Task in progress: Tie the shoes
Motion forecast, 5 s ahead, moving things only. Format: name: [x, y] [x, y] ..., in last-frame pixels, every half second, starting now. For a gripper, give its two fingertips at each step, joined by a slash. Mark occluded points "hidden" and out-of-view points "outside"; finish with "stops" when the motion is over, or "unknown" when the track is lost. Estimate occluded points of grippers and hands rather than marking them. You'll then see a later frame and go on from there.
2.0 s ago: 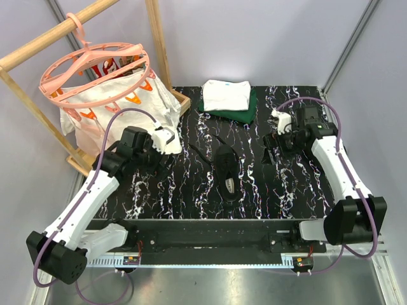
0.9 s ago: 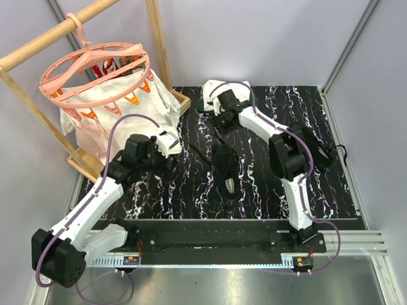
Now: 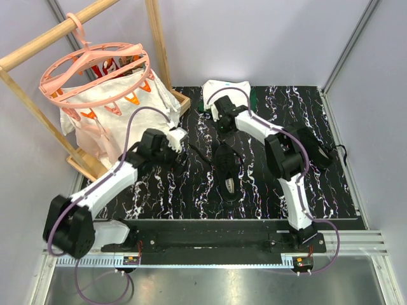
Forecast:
black shoelace end: [202, 156] [204, 158] [205, 159] [205, 159] [205, 159] [202, 167] [203, 173] [202, 175] [203, 173] [203, 161] [203, 159]
black shoelace end: [235, 151] [247, 152] [248, 157] [243, 167] [240, 173] [243, 161] [238, 151] [224, 155] [219, 161] [223, 166] [223, 166]
left gripper: [178, 175]/[187, 160] [192, 157]/[199, 154] [194, 157]/[202, 156] [196, 153]/[201, 153] [197, 151]/[200, 151] [193, 158]/[197, 158] [195, 175]/[197, 172] [192, 182]/[193, 179] [195, 179]/[196, 176] [198, 148]/[200, 146] [197, 142]/[200, 140]
right gripper: [221, 138]/[225, 139] [245, 133]/[248, 133] [249, 143]/[252, 143] [243, 165]/[248, 164] [240, 179]/[245, 177] [242, 153]/[247, 153] [233, 141]/[238, 142] [206, 151]/[216, 152] [200, 119]/[209, 126] [213, 66]/[215, 85] [221, 96]/[225, 106]

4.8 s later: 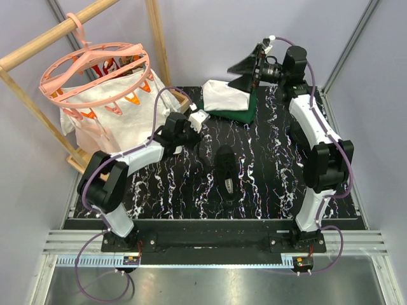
black shoelace end: [203, 159] [203, 159] [203, 158] [203, 158] [203, 158] [204, 160] [205, 168] [205, 172] [207, 169] [210, 166] [215, 163]
black shoelace end: [223, 166] [223, 166] [221, 167] [219, 169] [218, 170] [221, 170] [230, 173] [236, 174] stops
left gripper: [198, 142]/[200, 140] [197, 142]/[199, 140] [196, 141]/[199, 139] [196, 140]/[199, 138] [196, 141]/[199, 139] [195, 148]/[198, 146] [192, 168]/[195, 167] [190, 177]/[195, 175] [189, 172]/[200, 166] [196, 163]/[209, 156] [209, 161]/[219, 158]
right gripper: [228, 70]/[228, 85] [208, 140]/[219, 143] [200, 171]/[213, 171] [199, 174]/[210, 177] [201, 177]/[208, 178] [209, 176]/[215, 177] [227, 177]/[234, 177] [238, 177]/[246, 178] stops

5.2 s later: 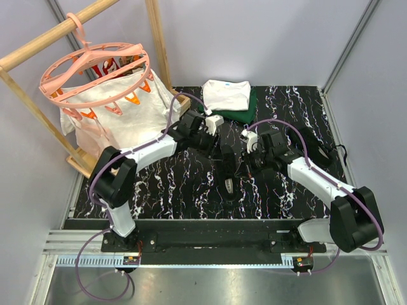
right gripper: [236, 175]/[248, 178] [235, 173]/[246, 175] [234, 172]/[246, 174] [234, 171]/[246, 174] [233, 171]/[245, 173] [232, 170]/[244, 173] [228, 164]/[241, 167] [226, 165]/[240, 170] stops

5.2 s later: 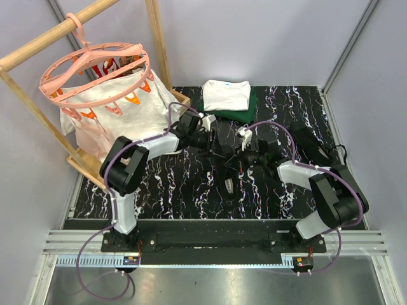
black shoelace end: [220, 162] [220, 162] [220, 161] [216, 159] [212, 158] [212, 158] [212, 158] [209, 159] [202, 158] [195, 161] [193, 161]
black shoelace end: [234, 169] [234, 169] [234, 170] [230, 172] [219, 177] [215, 178] [217, 175] [233, 163] [247, 176] stops
left gripper: [218, 156]/[225, 156] [219, 156]/[225, 156] [220, 156]/[224, 155] [213, 151]/[216, 150] [204, 150]/[207, 148] [204, 149]/[207, 148] [204, 150]/[207, 149] [199, 152]/[201, 150] [181, 151]/[184, 149] [161, 155]/[165, 154] [155, 153]/[158, 151]
right gripper: [225, 165]/[240, 170] [225, 166]/[240, 171] [225, 168]/[239, 173] [220, 173]/[235, 177] [203, 188]/[214, 191] [194, 195]/[206, 197] [199, 186]/[207, 187] [234, 158]/[239, 161] [269, 183]/[273, 185] [270, 188]/[274, 189] [266, 184]/[270, 186]

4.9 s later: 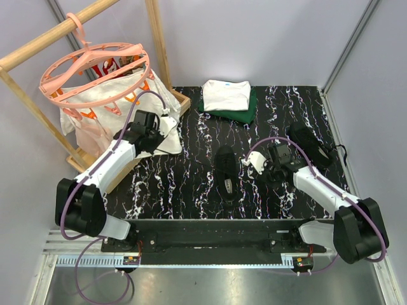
black shoelace end: [192, 160] [198, 166] [198, 170] [195, 165] [191, 160] [192, 163] [195, 174] [196, 177] stops
black shoelace end: [247, 178] [240, 176] [238, 178] [245, 174] [250, 178] [250, 179] stops
left gripper: [152, 151]/[155, 149] [172, 161]/[175, 160] [177, 161]/[180, 160] [165, 156]/[168, 155] [153, 153]/[157, 151] [156, 156]/[161, 153] [164, 165]/[174, 157] [170, 172]/[181, 159] [178, 180]/[191, 168] [181, 179]/[195, 166] [181, 177]/[195, 165]
right gripper: [269, 185]/[273, 186] [251, 182]/[255, 182] [245, 188]/[249, 188] [263, 176]/[267, 177] [272, 183]/[276, 184] [270, 181]/[275, 183] [262, 168]/[271, 177] [257, 160]/[269, 172] [252, 161]/[263, 170] [242, 164]/[254, 174] [258, 170]/[268, 178]

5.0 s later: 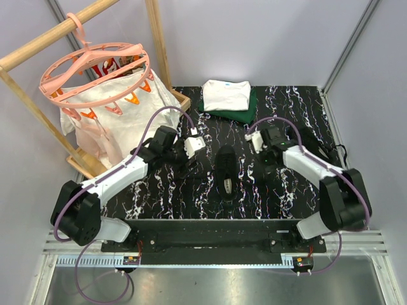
black shoelace end: [250, 182] [250, 182] [250, 182] [250, 182] [250, 182] [250, 182] [250, 182] [250, 181] [243, 159] [230, 149] [226, 151]
left gripper: [181, 177]/[195, 165] [188, 178]/[201, 168] [201, 175]/[213, 167] [209, 170]/[217, 166] [220, 167]/[223, 165] stops
right gripper: [258, 170]/[268, 178] [257, 168]/[268, 181] [255, 167]/[266, 181] [254, 169]/[267, 183] [256, 171]/[268, 184] [256, 174]/[269, 185] [256, 176]/[273, 187] [265, 178]/[273, 182] [251, 147]/[259, 149] [226, 137]/[233, 138] [215, 139]/[221, 141]

